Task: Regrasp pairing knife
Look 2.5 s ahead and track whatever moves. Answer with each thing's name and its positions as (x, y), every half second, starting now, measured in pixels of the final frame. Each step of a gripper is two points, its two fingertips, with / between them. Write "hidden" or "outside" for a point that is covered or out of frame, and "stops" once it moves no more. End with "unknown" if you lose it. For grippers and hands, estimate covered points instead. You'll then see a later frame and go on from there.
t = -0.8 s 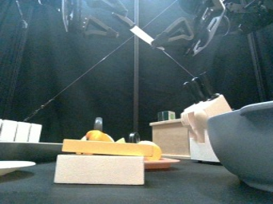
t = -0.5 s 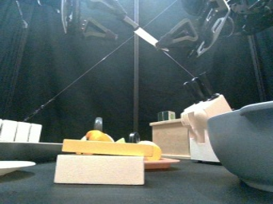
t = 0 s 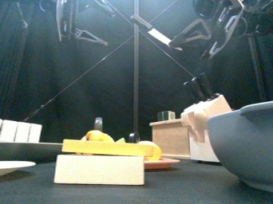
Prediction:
paring knife: (155, 33) (154, 37) (148, 46) (140, 52) (137, 54) (137, 55)
left gripper: (114, 15)/(107, 44) (115, 25)/(113, 45) (113, 23)/(117, 43) (115, 30)/(118, 50) (118, 42)/(119, 52) (118, 46)/(119, 49)
right gripper: (169, 45)/(171, 47) (169, 49)/(170, 51) (163, 58)/(165, 59) (155, 63)/(157, 65) (152, 65)/(154, 66) (153, 66)/(154, 68)

